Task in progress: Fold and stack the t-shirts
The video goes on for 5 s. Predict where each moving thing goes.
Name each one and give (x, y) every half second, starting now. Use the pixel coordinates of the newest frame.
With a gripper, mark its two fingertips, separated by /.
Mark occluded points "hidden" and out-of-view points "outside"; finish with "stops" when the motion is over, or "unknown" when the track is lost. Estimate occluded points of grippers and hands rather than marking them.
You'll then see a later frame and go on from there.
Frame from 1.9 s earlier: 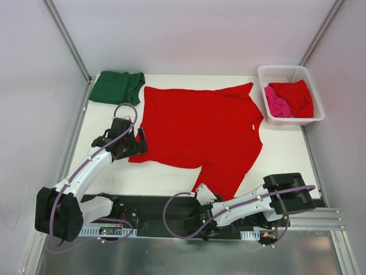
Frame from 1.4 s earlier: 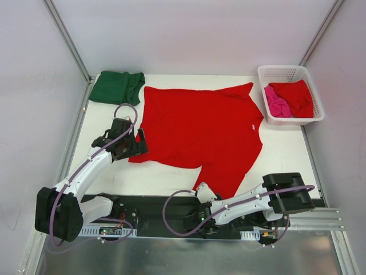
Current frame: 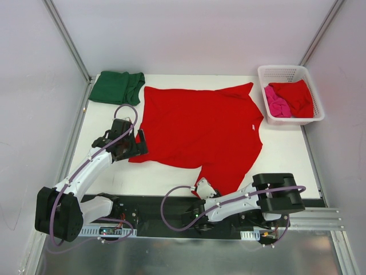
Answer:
robot's right gripper: (224, 207)/(228, 204) (224, 206)/(224, 206) (222, 201)/(222, 201) (220, 196)/(220, 196) (212, 214)/(216, 210) (210, 215)/(216, 209) (210, 214)/(215, 209) (211, 213)/(215, 209) (211, 213)/(216, 209) (222, 207)/(226, 204) (222, 207)/(226, 204)

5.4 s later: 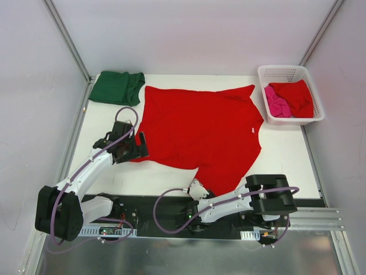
robot's left gripper: (129, 159)/(148, 154) (129, 159)/(148, 154) (129, 159)/(148, 154) (129, 159)/(148, 154) (128, 162)/(147, 158) (124, 161)/(143, 156) (125, 159)/(144, 154) (126, 159)/(145, 154) (127, 159)/(144, 154) (135, 157)/(137, 156) (130, 157)/(142, 154)
robot's right gripper: (219, 206)/(223, 203) (216, 206)/(220, 203) (214, 207)/(217, 205) (216, 206)/(216, 206) (215, 203)/(215, 203) (215, 200)/(215, 200) (216, 198)/(216, 198) stops

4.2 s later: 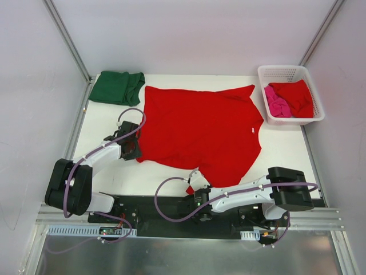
robot's left gripper: (134, 157)/(138, 156) (133, 157)/(139, 156) (129, 156)/(142, 153) (126, 158)/(139, 155) (124, 158)/(135, 154) (124, 159)/(133, 156) (126, 159)/(131, 157) (127, 160)/(130, 159) (128, 160)/(129, 160) (129, 151)/(129, 151) (126, 147)/(126, 147)
robot's right gripper: (216, 197)/(216, 197) (217, 197)/(217, 197) (216, 197)/(216, 197) (216, 197)/(216, 197) (216, 197)/(216, 197) (216, 197)/(216, 197) (216, 197)/(216, 197) (216, 197)/(216, 197) (216, 197)/(216, 197) (221, 189)/(221, 189) (229, 175)/(229, 175)

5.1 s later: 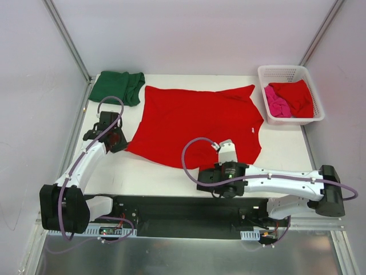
red t-shirt: (200, 129) (199, 127) (199, 125) (199, 123) (199, 122) (198, 121) (198, 120) stops
robot's left gripper: (125, 147)/(125, 147) (121, 147)/(121, 147) (120, 148)/(120, 148) (120, 139)/(120, 139) (123, 127)/(123, 127) (127, 115)/(128, 115) (133, 113)/(133, 113) (138, 109)/(138, 109) (139, 106)/(139, 106) (140, 105)/(140, 105) (132, 106)/(149, 104)
robot's right gripper: (231, 173)/(231, 173) (241, 163)/(241, 163) (256, 152)/(256, 152) (273, 150)/(273, 150) (264, 139)/(264, 139) (260, 129)/(260, 129) (257, 117)/(257, 117) (258, 107)/(258, 107) (262, 106)/(262, 106) (260, 105)/(260, 105) (255, 106)/(262, 106)

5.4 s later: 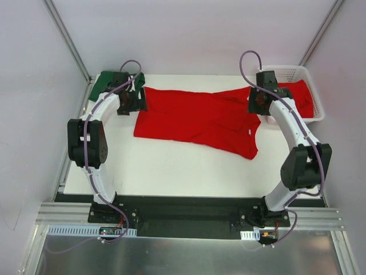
red t-shirt: (198, 118) (198, 118) (198, 118) (198, 118) (198, 118) (198, 118) (198, 119) (197, 123) (195, 131) (194, 137) (192, 143)
robot's left gripper: (130, 113)/(147, 110) (136, 124)/(153, 122) (137, 128)/(154, 126) (146, 121)/(163, 120) (151, 123)/(167, 123) (151, 124)/(168, 123) (150, 125)/(167, 124) (148, 128)/(165, 127) (143, 137)/(160, 136) (140, 149)/(158, 148) (137, 156)/(155, 155)
robot's right gripper: (252, 112)/(261, 114) (234, 136)/(243, 137) (220, 148)/(228, 150) (212, 132)/(219, 134) (212, 134)/(219, 136) (205, 135)/(211, 137) (207, 141)/(214, 143) (204, 147)/(211, 147) (203, 162)/(210, 162) (204, 172)/(212, 171) (210, 174)/(218, 174)

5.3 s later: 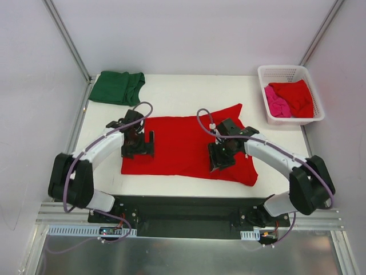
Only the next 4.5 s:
robot's left gripper: (134, 157)/(153, 156) (136, 140)/(156, 139) stops
robot's right gripper: (211, 171)/(219, 169) (218, 160)/(229, 160) (225, 155)/(235, 157) (230, 153)/(239, 157) (228, 152)/(234, 154) (230, 152)/(236, 154) (231, 153)/(236, 155) (230, 153)/(235, 155) (232, 154)/(232, 154) (229, 145)/(229, 145)

